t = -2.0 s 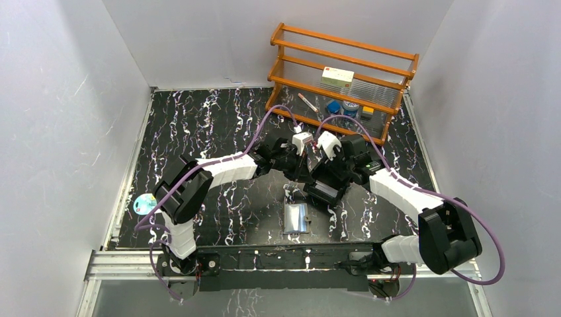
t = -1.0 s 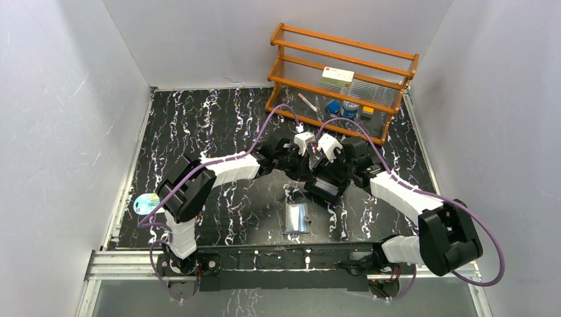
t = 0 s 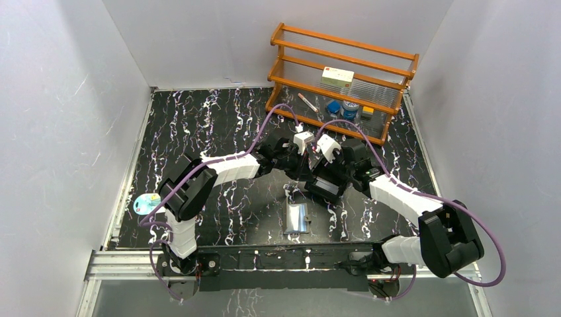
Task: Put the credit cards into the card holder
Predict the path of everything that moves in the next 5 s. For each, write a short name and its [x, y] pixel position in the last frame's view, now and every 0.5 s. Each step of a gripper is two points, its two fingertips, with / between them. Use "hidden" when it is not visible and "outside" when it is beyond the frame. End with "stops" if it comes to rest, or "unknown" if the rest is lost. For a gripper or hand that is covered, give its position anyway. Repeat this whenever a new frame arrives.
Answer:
black credit card: hidden hidden hidden hidden hidden hidden hidden hidden [348, 149] [344, 154] [338, 161]
robot's left gripper: [312, 179]/[313, 179] [312, 179]/[313, 180] [312, 179]/[313, 180] [313, 180]/[314, 181] [313, 180]/[314, 180] [312, 181]/[314, 182] [313, 181]/[314, 182] [309, 181]/[313, 183] [296, 174]/[306, 177] [280, 195]/[298, 200] [279, 209]/[298, 217]
robot's right gripper: [337, 165]/[342, 159] [338, 166]/[342, 161] [337, 166]/[344, 156] [339, 164]/[342, 159] [339, 161]/[340, 160] [339, 161]/[339, 161] [336, 159]/[336, 159] [341, 144]/[341, 144] [348, 146]/[348, 146] [344, 158]/[344, 158] [344, 160]/[344, 160]

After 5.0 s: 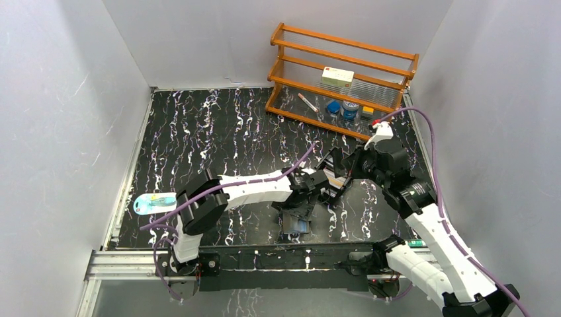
black credit card: [338, 161] [326, 178] [314, 196] [303, 216] [312, 218] [313, 223] [314, 218] [314, 217] stops
robot's left gripper: [279, 209]/[299, 217] [284, 210]/[295, 215] [279, 212]/[286, 213] [278, 207]/[281, 207] [276, 210]/[278, 210] [275, 210]/[276, 210] [277, 211]/[278, 211] [277, 212]/[279, 211] [277, 212]/[278, 212] [279, 215]/[280, 215] [277, 217]/[287, 214]
robot's right gripper: [343, 160]/[343, 160] [342, 163]/[342, 163] [324, 188]/[324, 188] [306, 212]/[306, 212] [318, 214]/[318, 214] [317, 219]/[317, 219] [320, 213]/[320, 213] [319, 216]/[319, 216] [316, 218]/[316, 218] [303, 217]/[303, 217] [303, 219]/[303, 219]

